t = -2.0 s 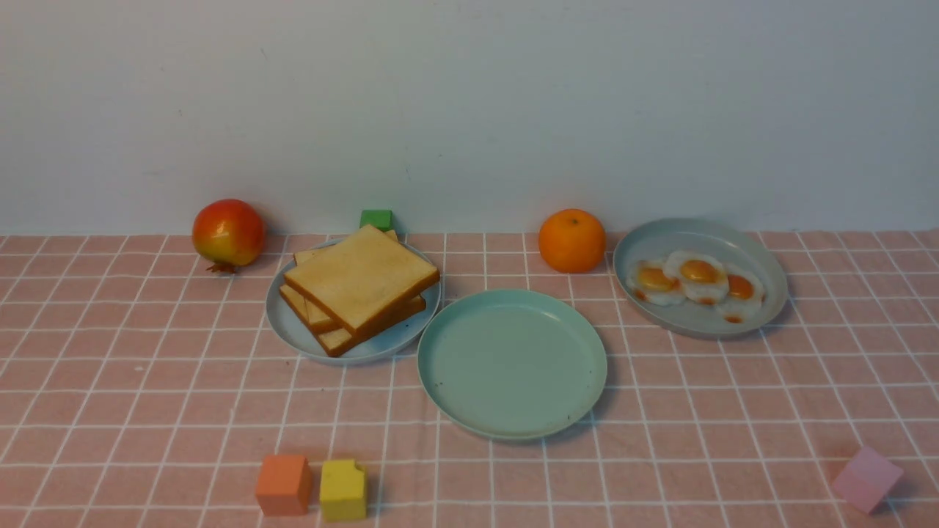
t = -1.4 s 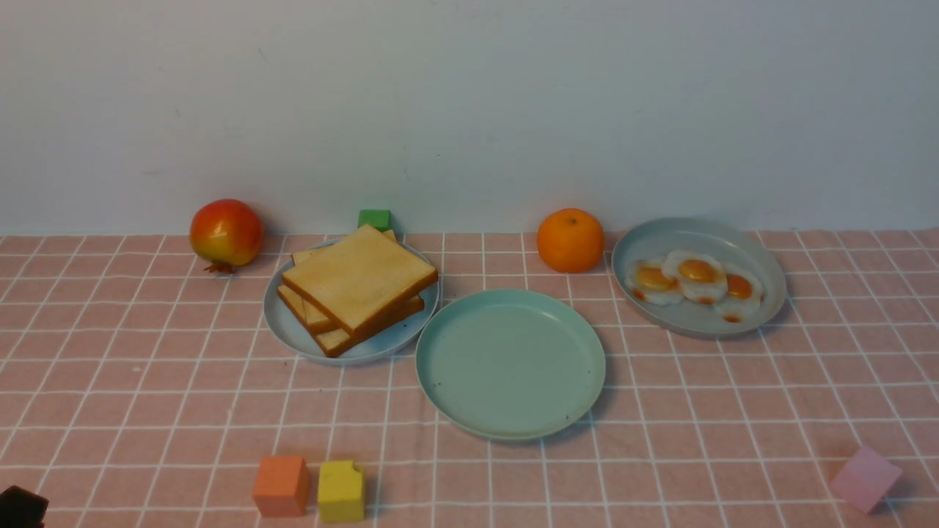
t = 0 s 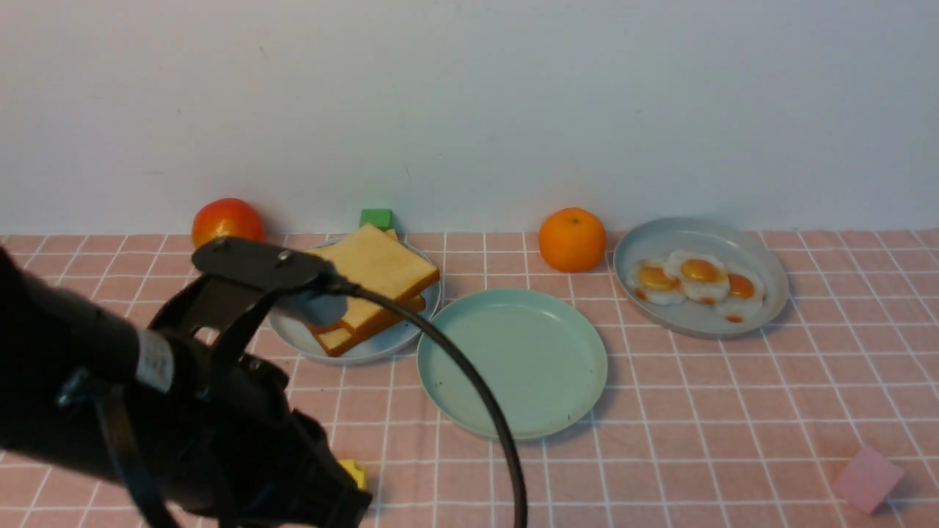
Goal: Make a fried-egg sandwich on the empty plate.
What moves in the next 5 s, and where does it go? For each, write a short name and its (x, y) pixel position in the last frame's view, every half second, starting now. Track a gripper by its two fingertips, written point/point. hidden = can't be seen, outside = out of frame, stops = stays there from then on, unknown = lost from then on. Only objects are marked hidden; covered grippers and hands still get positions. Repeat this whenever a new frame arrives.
toast slice: (361, 279) (361, 279) (360, 279) (358, 280) (355, 279) (369, 282) (483, 326) (510, 351) (515, 367) stops
robot's left gripper: (336, 506)/(337, 507) (373, 301)/(374, 301) (383, 263)/(405, 276) (392, 265)/(424, 289) (403, 269)/(419, 282) (397, 236)/(401, 238) (562, 324)/(566, 328) (574, 341)/(579, 347) (542, 317)/(581, 350) (428, 239)/(430, 240) outside
robot's right gripper: outside outside outside outside outside outside outside outside outside (841, 361)/(856, 350) (761, 299)/(765, 296)

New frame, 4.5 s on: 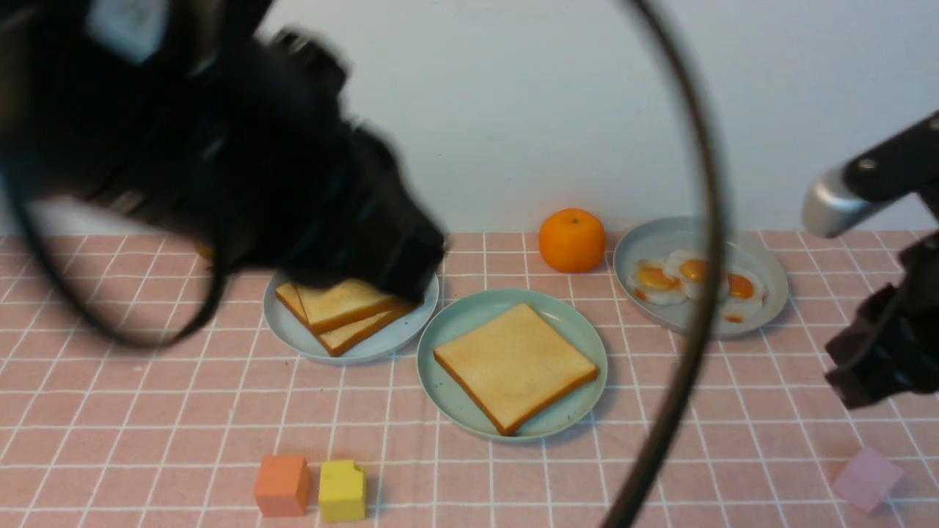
fried egg: (698, 276) (698, 276) (698, 276) (697, 273) (699, 266) (709, 255) hidden hidden hidden hidden hidden
robot's left gripper: (428, 239)/(430, 240) outside (157, 460)/(158, 461) (202, 388)/(203, 389) (201, 387)/(202, 388) (192, 428)/(194, 429) (156, 442)/(158, 443) (153, 441)/(155, 442) (152, 450)/(154, 451) (152, 462)/(154, 463) (152, 475)/(154, 476)
robot's right gripper: (841, 361)/(856, 350) (761, 299)/(765, 296) (707, 295)/(731, 262) (693, 313)/(710, 267) (700, 302)/(708, 277) (721, 259)/(724, 252) (631, 218)/(637, 210) (511, 301)/(515, 292) (538, 347)/(542, 338) (527, 349)/(531, 340) (521, 368)/(530, 346)

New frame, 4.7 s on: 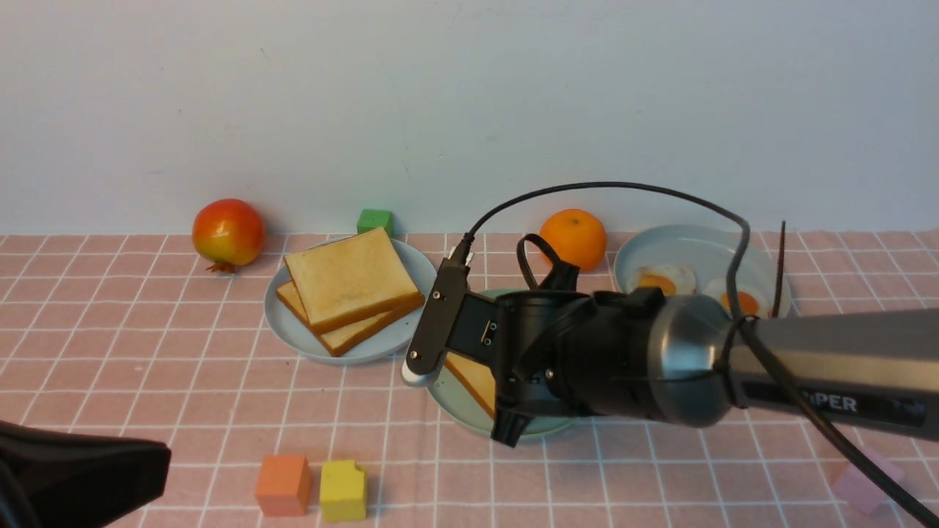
toast slice: (352, 280) (352, 280) (352, 280) (352, 280) (352, 280) (352, 280) (353, 280) (395, 268) (485, 294) (508, 341) (503, 343)
robot's left gripper: (155, 469)/(156, 470) (150, 479)/(152, 480) (204, 500)/(206, 501) (348, 337)/(350, 338) (327, 294)/(344, 308) (334, 292)/(354, 325) (336, 305)/(345, 322) (340, 276)/(348, 287) (521, 350)/(530, 359) (510, 371)/(518, 379) (508, 372)/(532, 397)
robot's right gripper: (527, 353)/(530, 344) (510, 402)/(533, 349) (556, 356)/(601, 293) (849, 344)/(849, 344) outside (928, 488)/(930, 484) (925, 501)/(928, 496) outside outside outside outside

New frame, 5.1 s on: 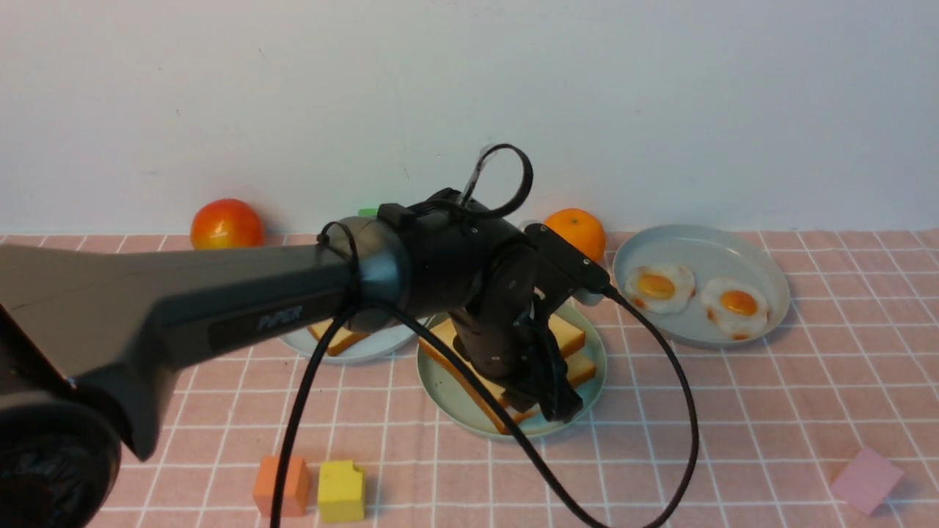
robot's left gripper: (508, 370)/(539, 399) (564, 274)/(570, 278) (308, 491)/(309, 493) outside outside outside outside outside outside outside outside

